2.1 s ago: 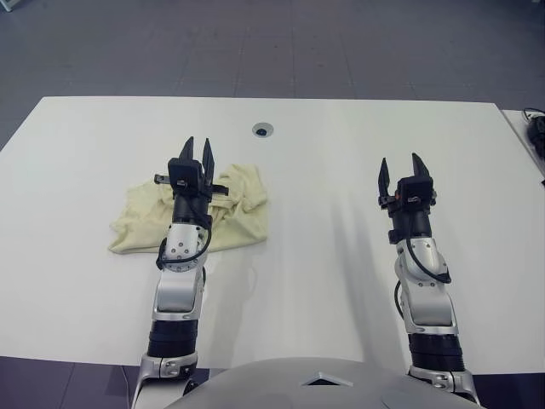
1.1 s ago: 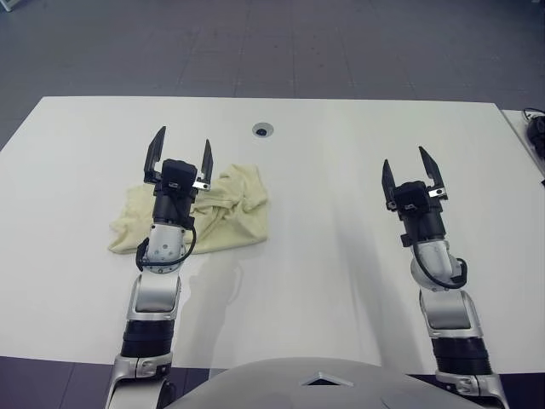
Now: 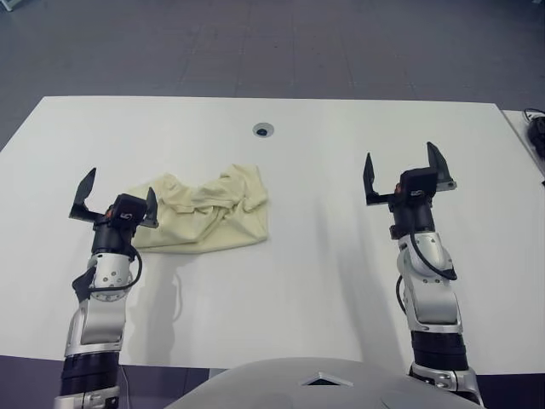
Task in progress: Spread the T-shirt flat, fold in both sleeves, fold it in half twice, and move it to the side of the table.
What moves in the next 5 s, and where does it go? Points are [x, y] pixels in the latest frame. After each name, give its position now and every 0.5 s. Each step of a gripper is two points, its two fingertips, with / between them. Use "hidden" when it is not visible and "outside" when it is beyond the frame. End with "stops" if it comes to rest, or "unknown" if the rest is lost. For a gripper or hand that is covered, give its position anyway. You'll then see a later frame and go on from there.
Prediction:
pale yellow T-shirt: [196, 215] [217, 212] [275, 232] [286, 235] [286, 235] [286, 233] [286, 228] [286, 223] stops
left gripper: [95, 168]/[151, 187] [160, 184]/[196, 215] [230, 193]/[251, 231] [244, 194]/[261, 233] [243, 194]/[261, 233] [242, 192]/[260, 232] [245, 183]/[259, 224] [249, 174]/[259, 216] [257, 175]/[263, 218] [261, 181]/[262, 216] [260, 175]/[261, 197]
right gripper: [369, 153]/[428, 141] [307, 197]/[339, 156] [309, 227]/[328, 187] [320, 227]/[329, 197] [321, 213]/[324, 196] [319, 199]/[318, 192] [319, 191]/[318, 183] [318, 176]/[319, 168] [316, 165]/[320, 158] [315, 168]/[319, 161] [318, 164]/[322, 157]

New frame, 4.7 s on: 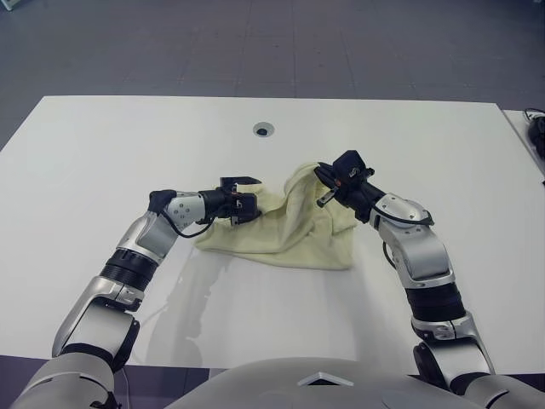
pale yellow T-shirt: [287, 222] [284, 218] [283, 210] [291, 189] [299, 167] [306, 172] [310, 252] [313, 273] [313, 266] [314, 251] [318, 252]
left gripper: [261, 182]/[261, 212] [259, 170]/[260, 186] [257, 160]/[259, 165] [255, 161]/[257, 166] [253, 161]/[255, 166] [253, 191]/[254, 196] [257, 276]/[256, 291] [252, 222]/[257, 253] [242, 149]/[255, 186] [233, 142]/[244, 180] [217, 129]/[230, 168]
right gripper: [314, 170]/[318, 163] [320, 161]/[324, 153] [327, 154]/[331, 146] [339, 157]/[342, 150] [351, 160]/[354, 154] [359, 194]/[361, 188] [361, 291]/[360, 278] [362, 270]/[366, 242] [362, 237]/[372, 201] [380, 257]/[378, 215] [379, 282]/[370, 232]

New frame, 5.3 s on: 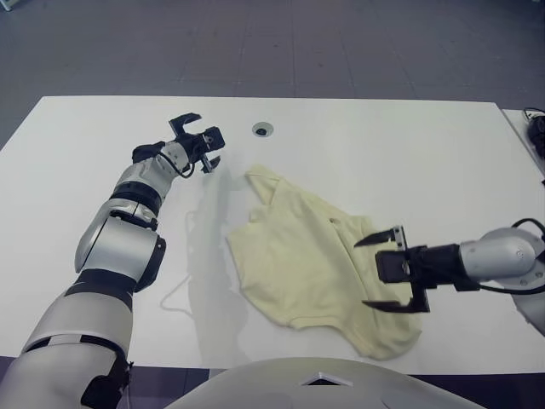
pale yellow T-shirt: [324, 268] [324, 268] [324, 268] [324, 268] [325, 266] [313, 262] stops
left gripper: [201, 117]/[220, 156] [237, 166]/[253, 209] [245, 195]/[257, 240] [253, 223]/[261, 272] [256, 226]/[261, 272] [227, 202]/[233, 245] [221, 205]/[230, 249] [220, 206]/[229, 250] [218, 215]/[224, 260] [219, 229]/[226, 277] [236, 178]/[253, 225]
right gripper: [362, 302]/[353, 246] [370, 221]/[389, 175] [373, 224]/[392, 180] [376, 227]/[395, 186] [374, 222]/[389, 181] [366, 193]/[383, 155] [368, 225]/[384, 184] [367, 217]/[383, 177] [379, 186]/[396, 146] [377, 157]/[402, 119] [368, 170]/[397, 133]

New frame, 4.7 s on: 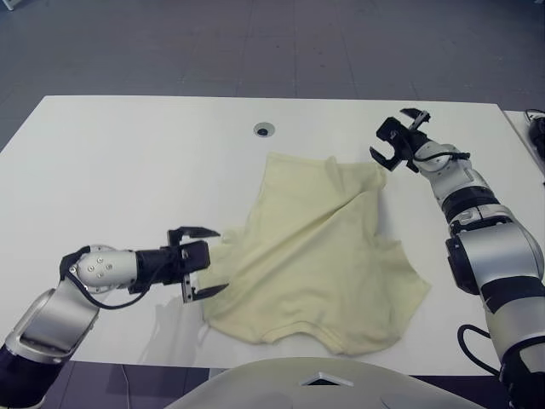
pale yellow T-shirt: [313, 259] [313, 259] [313, 259] [301, 249] [295, 244] stops
left gripper: [221, 235]/[229, 284] [246, 141]/[268, 186] [270, 141]/[286, 177] [243, 132]/[262, 168] [217, 63]/[245, 110] [158, 176]/[200, 201] [165, 216]/[193, 231] [173, 256]/[186, 261] [193, 250]/[196, 253] [233, 252]/[238, 262] [236, 256]/[251, 276]
right gripper: [370, 147]/[400, 111] [367, 185]/[395, 148] [393, 268]/[399, 217] [389, 239]/[407, 191] [382, 210]/[422, 178] [386, 253]/[412, 245] [392, 259]/[416, 255] [399, 265]/[420, 265] [398, 258]/[406, 258] [363, 253]/[370, 251] [341, 263]/[352, 253]

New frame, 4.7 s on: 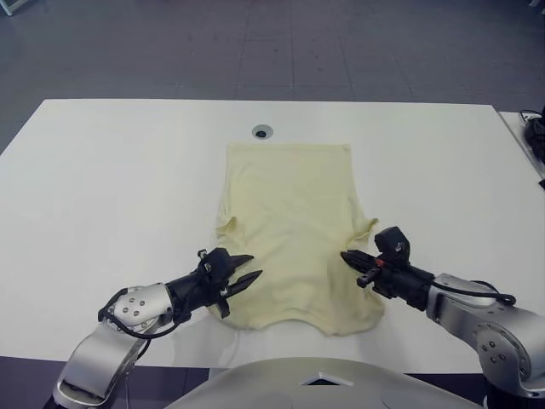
pale yellow T-shirt: [292, 241] [291, 241] [290, 240] [289, 241] [289, 242] [289, 242] [289, 241] [290, 240] [290, 239] [290, 239] [292, 198]
left gripper: [254, 257]/[262, 271] [224, 254]/[244, 280] [195, 251]/[225, 289] [193, 209]/[222, 246] [196, 184]/[222, 216] [216, 216]/[229, 230] [233, 222]/[236, 224] [236, 216]/[242, 224] [222, 221]/[236, 240] [208, 226]/[230, 257] [221, 189]/[244, 223]
right gripper: [341, 253]/[347, 251] [341, 270]/[354, 255] [342, 287]/[361, 260] [344, 290]/[364, 254] [345, 292]/[367, 250] [344, 292]/[366, 252] [342, 290]/[364, 250] [341, 282]/[365, 243] [345, 266]/[371, 227] [348, 250]/[376, 212] [343, 203]/[368, 167]

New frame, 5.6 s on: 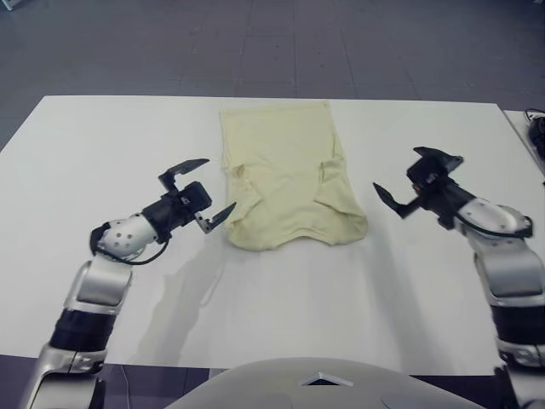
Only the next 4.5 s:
pale yellow T-shirt: [290, 177] [290, 177] [290, 177] [290, 177] [289, 181] [291, 223] [292, 259] [290, 243] [290, 233] [293, 227]
left gripper: [209, 160]/[236, 202] [211, 203]/[222, 246] [228, 206]/[229, 242] [234, 223]/[231, 242] [230, 231]/[228, 239] [219, 279]/[215, 285] [210, 294]/[211, 302] [222, 219]/[226, 226] [219, 213]/[224, 218] [220, 184]/[230, 197]
right gripper: [373, 182]/[414, 148] [370, 239]/[391, 199] [362, 235]/[360, 197] [360, 233]/[354, 211] [360, 237]/[356, 228] [375, 280]/[372, 271] [387, 286]/[389, 274] [356, 211]/[360, 201] [339, 186]/[344, 180] [340, 159]/[350, 154]

